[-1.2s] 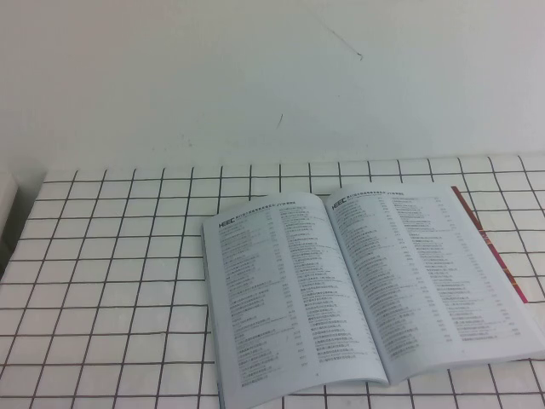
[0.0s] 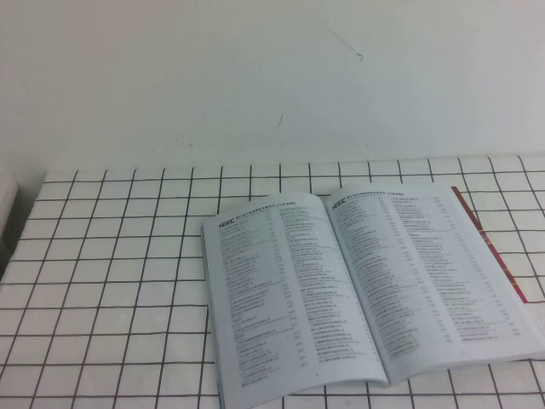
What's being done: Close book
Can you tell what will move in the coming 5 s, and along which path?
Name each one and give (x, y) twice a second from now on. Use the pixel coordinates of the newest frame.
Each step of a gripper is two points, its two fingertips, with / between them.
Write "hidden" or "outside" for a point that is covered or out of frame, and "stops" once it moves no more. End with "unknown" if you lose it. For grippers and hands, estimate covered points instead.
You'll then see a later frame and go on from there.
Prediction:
white catalogue book: (361, 288) (361, 288) (361, 288) (361, 288) (361, 288) (361, 288) (361, 288) (364, 285) (385, 275) (412, 273) (427, 274)
left gripper: outside outside outside outside outside outside outside (165, 281)/(162, 309) (230, 280)/(231, 303) (331, 262)/(329, 276) (368, 199)/(366, 212)
right gripper: outside outside outside outside outside outside outside (383, 281)/(401, 306) (386, 289)/(407, 314) (387, 281)/(408, 305) (392, 239)/(414, 261)

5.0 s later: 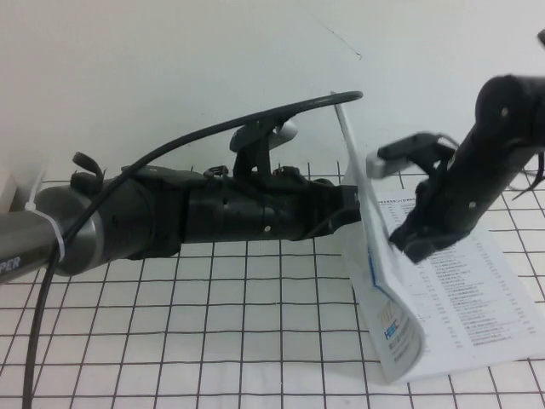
white catalogue book: (427, 274) (439, 278) stops
left gripper: (368, 199)/(366, 212) (370, 207)/(364, 225) (264, 262)/(242, 297) (113, 346)/(118, 359) (88, 366)/(96, 377) (96, 385)/(105, 396) (83, 376)/(92, 385) outside outside outside outside
right gripper: (392, 239)/(414, 261) (498, 5)/(510, 22) outside outside outside outside outside outside outside outside outside

